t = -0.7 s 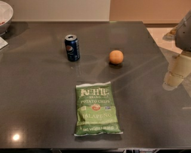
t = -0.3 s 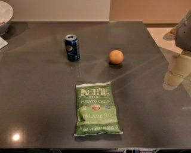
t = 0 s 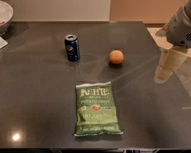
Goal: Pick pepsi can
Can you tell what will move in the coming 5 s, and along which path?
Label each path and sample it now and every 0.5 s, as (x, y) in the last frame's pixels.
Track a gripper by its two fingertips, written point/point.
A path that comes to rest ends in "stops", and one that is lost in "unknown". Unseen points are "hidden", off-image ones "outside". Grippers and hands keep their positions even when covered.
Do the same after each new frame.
blue Pepsi can: (73, 48) (73, 48) (73, 48) (73, 48) (73, 48) (73, 48) (73, 48) (73, 48) (74, 46) (76, 43) (78, 37)
robot gripper: (158, 81)/(157, 34) (136, 68)/(139, 27) (115, 59)/(121, 23) (96, 54)/(105, 22) (83, 54)/(93, 25) (73, 55)/(83, 28) (69, 54)/(78, 31) (67, 51)/(74, 37) (69, 48)/(73, 40) (72, 45)/(75, 36) (75, 40)/(78, 30)

